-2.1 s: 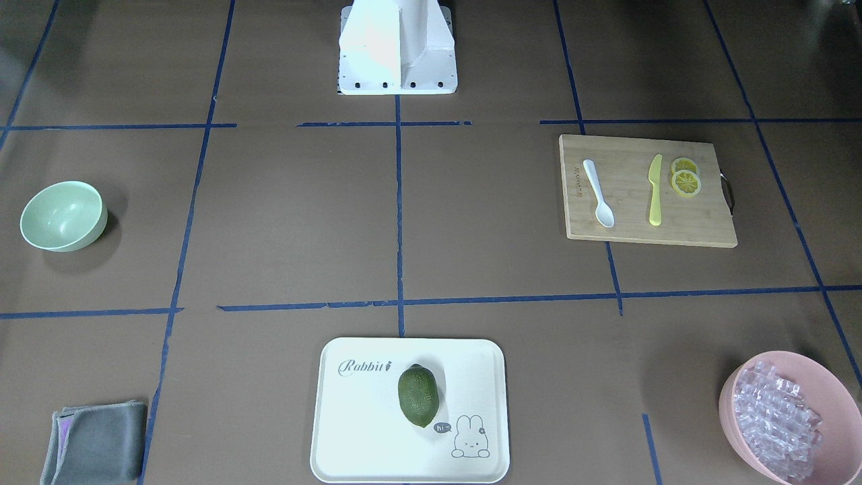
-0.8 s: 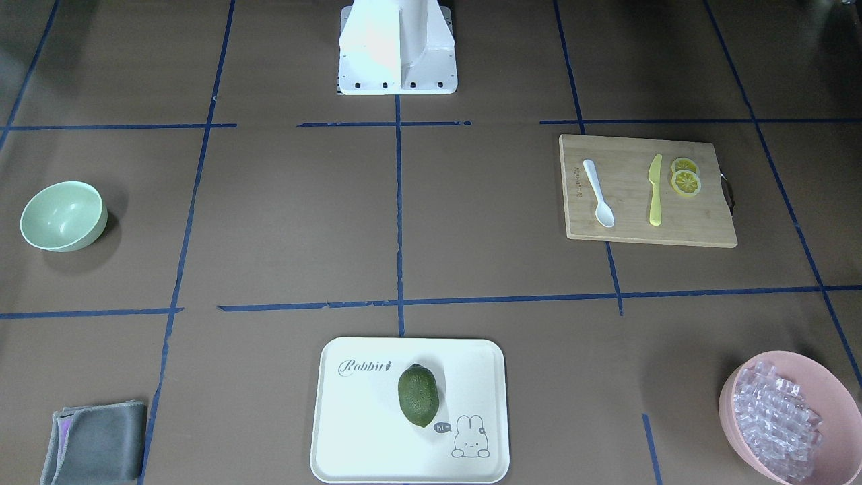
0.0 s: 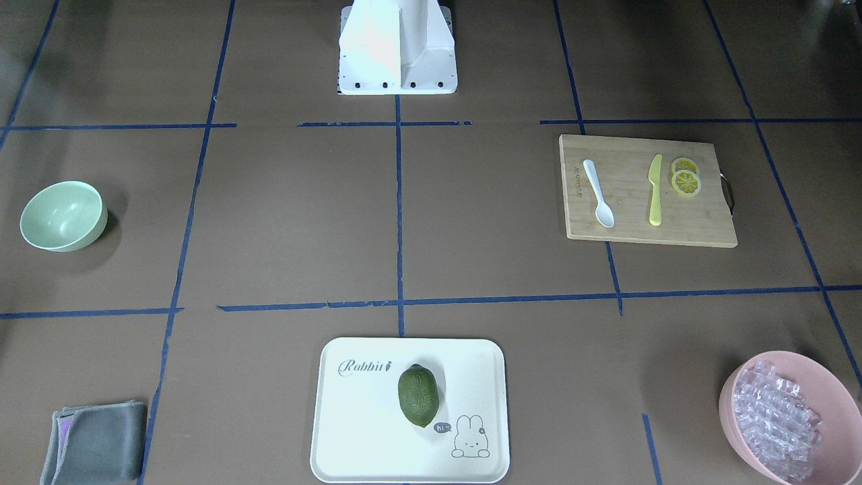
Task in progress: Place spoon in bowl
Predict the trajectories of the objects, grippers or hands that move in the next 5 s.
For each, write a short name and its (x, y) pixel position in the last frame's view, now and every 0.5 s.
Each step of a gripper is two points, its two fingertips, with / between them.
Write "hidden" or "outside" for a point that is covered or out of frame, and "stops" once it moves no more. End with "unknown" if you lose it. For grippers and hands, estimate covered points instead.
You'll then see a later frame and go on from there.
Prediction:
mint green bowl: (63, 217) (63, 217) (64, 216) (66, 214) (81, 207) (136, 197) (242, 199) (348, 200) (404, 203) stops
robot's right gripper: outside outside (51, 213)/(3, 214) (59, 217)/(24, 217) (52, 216)/(49, 216) (112, 207)/(109, 208) (272, 196)/(270, 196) (360, 192)/(358, 193) (376, 204)/(373, 204) (382, 203)/(366, 202) (383, 196)/(337, 195)

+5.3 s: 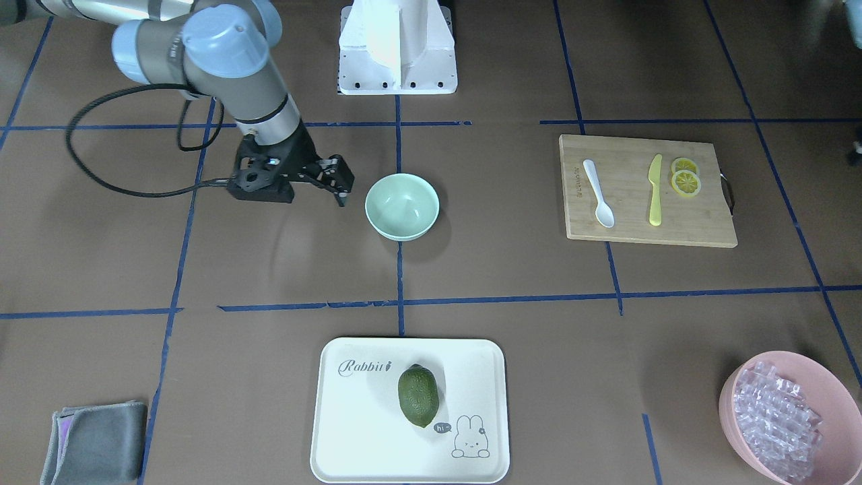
white plastic spoon: (599, 197) (599, 197) (599, 197) (601, 197) (602, 197) (604, 197) (586, 188) (560, 175) (533, 162) (456, 176) (419, 187)
robot's left gripper: outside/(850, 162) (727, 155)/(675, 155) (644, 172)/(597, 175) (622, 190)/(580, 194) (613, 190)/(575, 193) (611, 189)/(586, 191) (605, 189)/(592, 190) (597, 163)/(588, 164) (539, 149)/(530, 149) (452, 161)/(444, 162) (413, 169)/(405, 170)
robot's right gripper: (342, 203)/(293, 200) (233, 219)/(176, 223) (105, 221)/(41, 233) (29, 212)/outside (23, 211)/outside (24, 211)/outside (23, 211)/outside (23, 211)/outside (20, 210)/outside (9, 211)/outside (5, 212)/outside

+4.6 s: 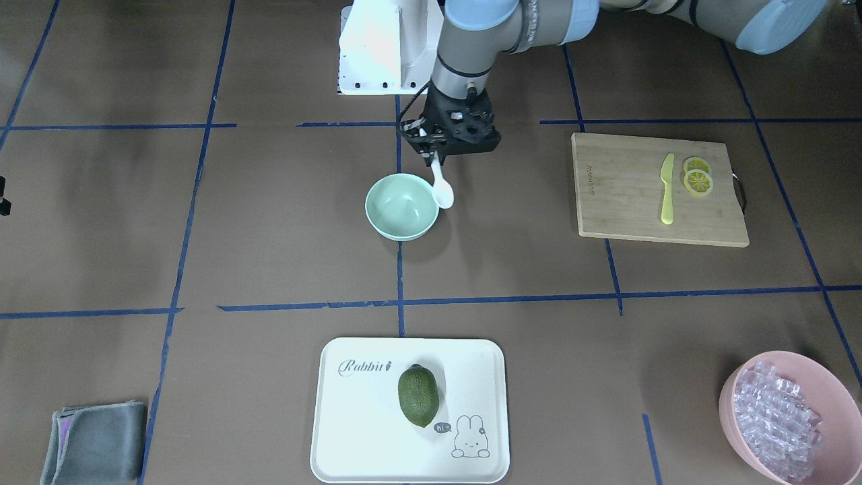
white plastic spoon: (439, 179) (414, 190) (398, 197) stops
robot's left gripper: (438, 164)/(429, 165) (412, 169)/(403, 169) (417, 163)/(390, 164) (476, 157)/(427, 158) (629, 164)/(574, 157) (803, 160)/(744, 150) outside/(837, 133) outside outside outside outside
robot's right gripper: (8, 211)/outside (4, 212)/outside outside outside outside outside outside stops

